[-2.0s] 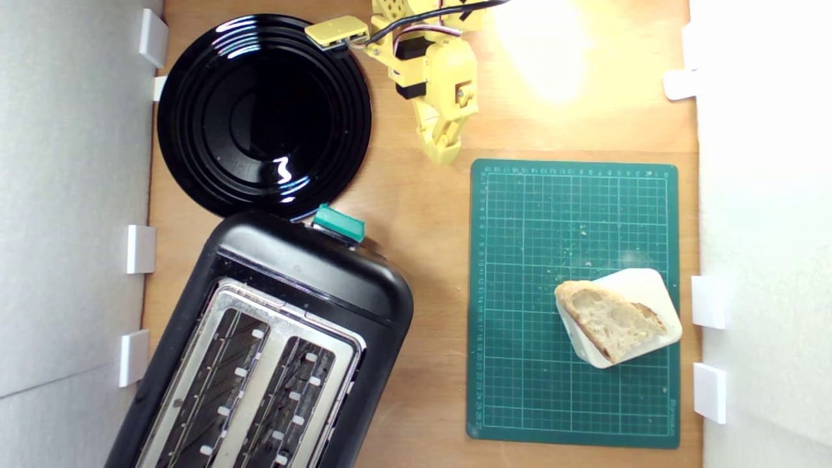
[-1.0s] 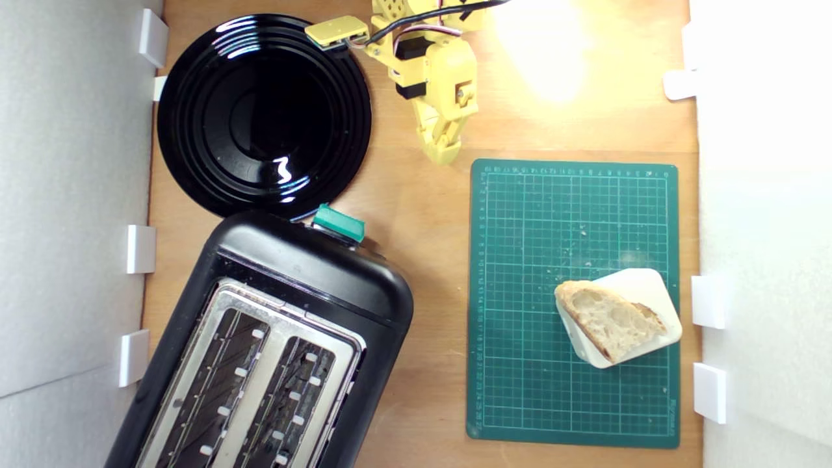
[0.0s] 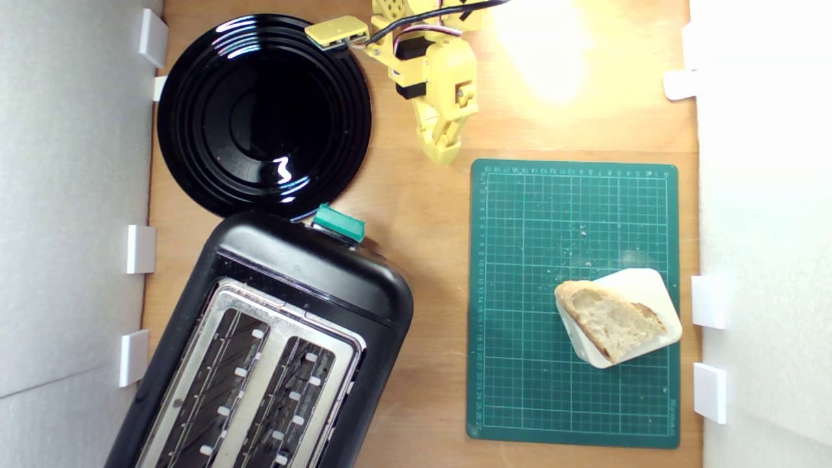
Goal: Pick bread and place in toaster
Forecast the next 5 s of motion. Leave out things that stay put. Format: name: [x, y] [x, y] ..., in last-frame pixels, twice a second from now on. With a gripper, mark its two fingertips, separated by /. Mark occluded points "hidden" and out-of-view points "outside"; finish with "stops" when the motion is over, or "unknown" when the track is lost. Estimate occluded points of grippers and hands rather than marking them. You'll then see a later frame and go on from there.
yellow gripper: [437, 160]/[445, 162] [437, 160]/[445, 162] [437, 160]/[445, 162] [435, 161]/[443, 164] [447, 185]/[456, 187] [474, 200]/[484, 203] [505, 208]/[515, 210] [512, 209]/[523, 212] [513, 218]/[528, 223] [518, 229]/[546, 240] [523, 240]/[563, 257]

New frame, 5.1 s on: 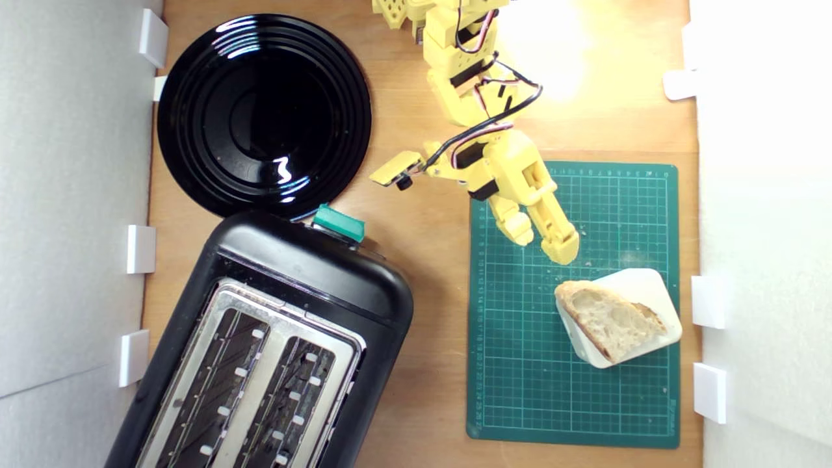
slice of bread: [610, 320] [610, 320] [610, 320] [610, 320] [610, 320] [610, 320] [614, 322] [620, 324] [630, 330] [640, 335] [641, 330]
yellow gripper: [524, 242]/[567, 260] [534, 265]/[573, 285] [547, 274]/[590, 292] [559, 285]/[605, 304] [556, 292]/[605, 312] [559, 292]/[608, 311] [562, 295]/[593, 307] [563, 296]/[594, 309] [573, 303]/[606, 315] [575, 300]/[612, 312] [568, 285]/[612, 293]

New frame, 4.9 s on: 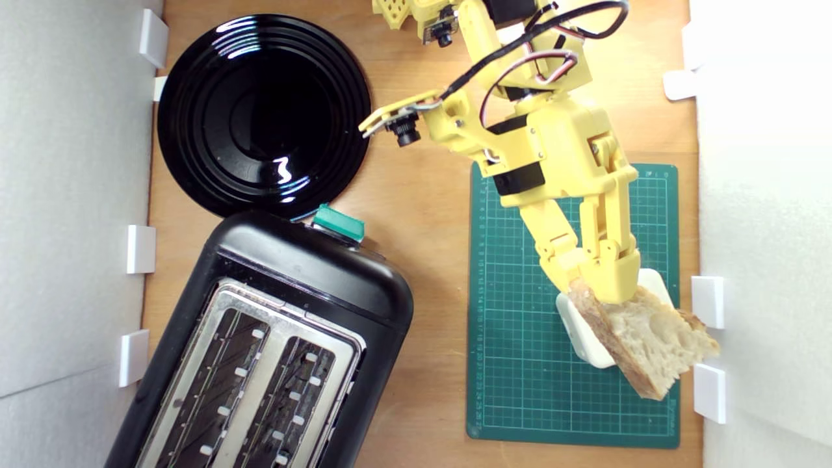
slice of bread: [645, 333] [624, 320] [516, 259] [411, 255] [309, 267] [259, 270] [237, 284] [222, 287] [211, 294] [213, 310] [208, 320]
yellow gripper: [573, 291]/[616, 300] [545, 259]/[595, 265] [447, 190]/[515, 190] [367, 185]/[433, 195] [278, 194]/[334, 219] [236, 196]/[290, 229] [217, 216]/[270, 250] [204, 226]/[255, 260] [196, 239]/[244, 272] [196, 260]/[243, 293] [190, 273]/[237, 307]

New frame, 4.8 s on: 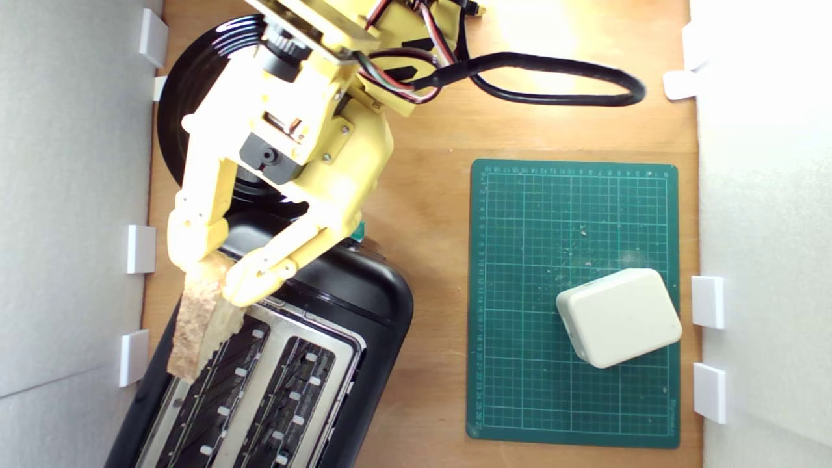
slice of bread: [207, 316] [211, 325] [214, 339] [218, 354] [222, 368] [229, 368] [236, 368] stops
yellow gripper: [189, 269]/[235, 303] [192, 279]/[239, 312] [193, 297]/[239, 329] [194, 315]/[239, 347] [195, 333]/[239, 364] [226, 315]/[285, 346] [258, 297]/[330, 327] [385, 268]/[454, 284] [489, 227]/[533, 230] [466, 185]/[480, 188] [454, 167]/[466, 171]

